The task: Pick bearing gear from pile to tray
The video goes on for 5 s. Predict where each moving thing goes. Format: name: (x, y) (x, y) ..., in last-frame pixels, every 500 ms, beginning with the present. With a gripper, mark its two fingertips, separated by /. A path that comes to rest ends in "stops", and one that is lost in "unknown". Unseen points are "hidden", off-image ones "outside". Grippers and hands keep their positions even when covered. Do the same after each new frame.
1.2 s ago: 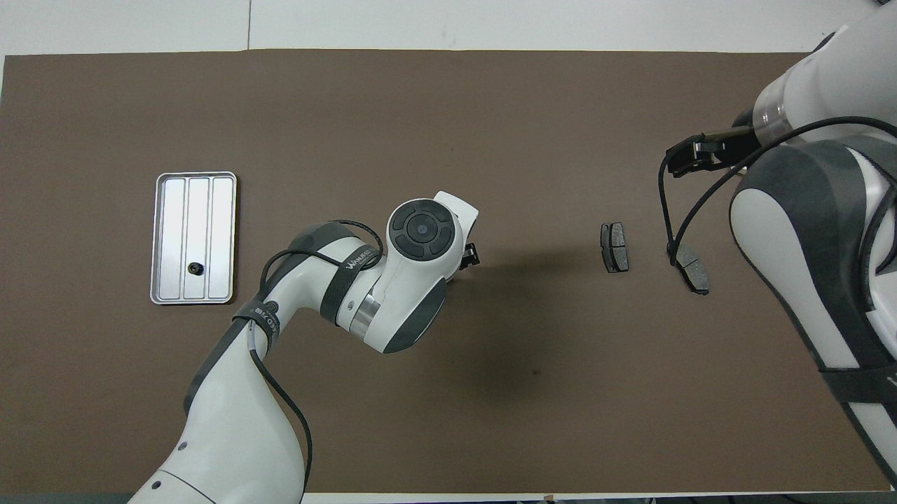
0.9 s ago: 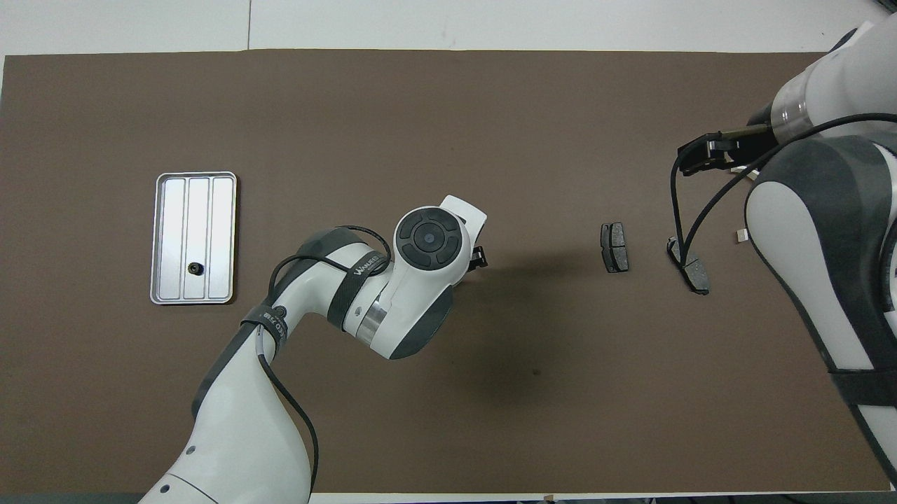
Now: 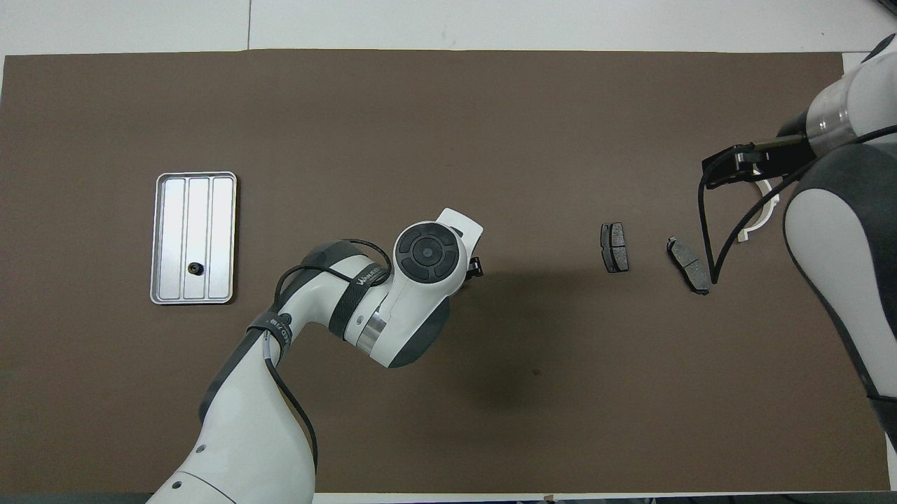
small black bearing gear: hidden hidden hidden (265, 165) (147, 182) (177, 196) (188, 200) (195, 204) stops
robot's left gripper: (462, 272)/(416, 285) (449, 278)/(431, 282) (427, 231)/(410, 236) (254, 166)/(234, 169) (154, 185)/(135, 186) (180, 198)/(163, 198) (192, 201)/(175, 201) (198, 207)/(182, 207) stops
robot's right gripper: (783, 175)/(711, 181) (820, 202)/(741, 208) (807, 224)/(731, 230) (811, 232)/(735, 237) (826, 241)/(747, 247) stops

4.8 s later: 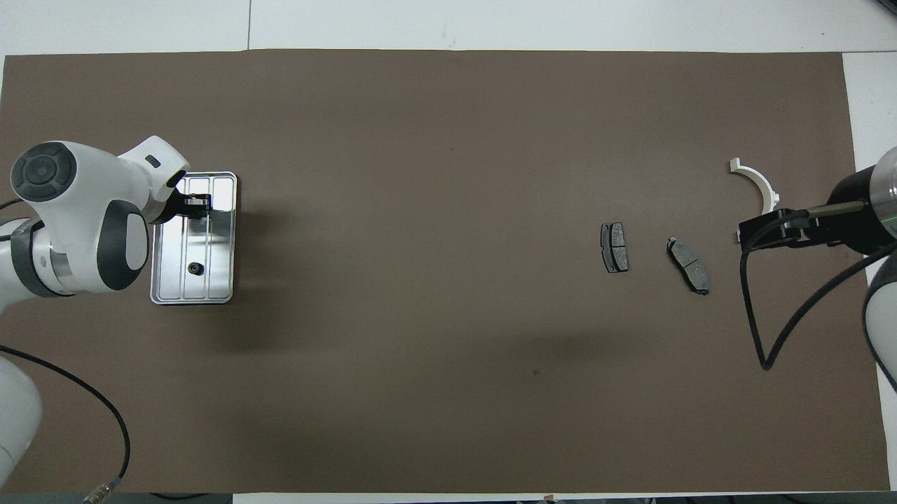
robot's left gripper: (201, 208)/(184, 208) (205, 209)/(189, 210) (225, 215)/(184, 217) (228, 216)/(180, 218) (206, 193)/(153, 196) (161, 171)/(101, 176) (80, 212)/(4, 225) (93, 231)/(24, 239) (99, 227)/(25, 236) (107, 224)/(35, 233) (113, 223)/(42, 232)

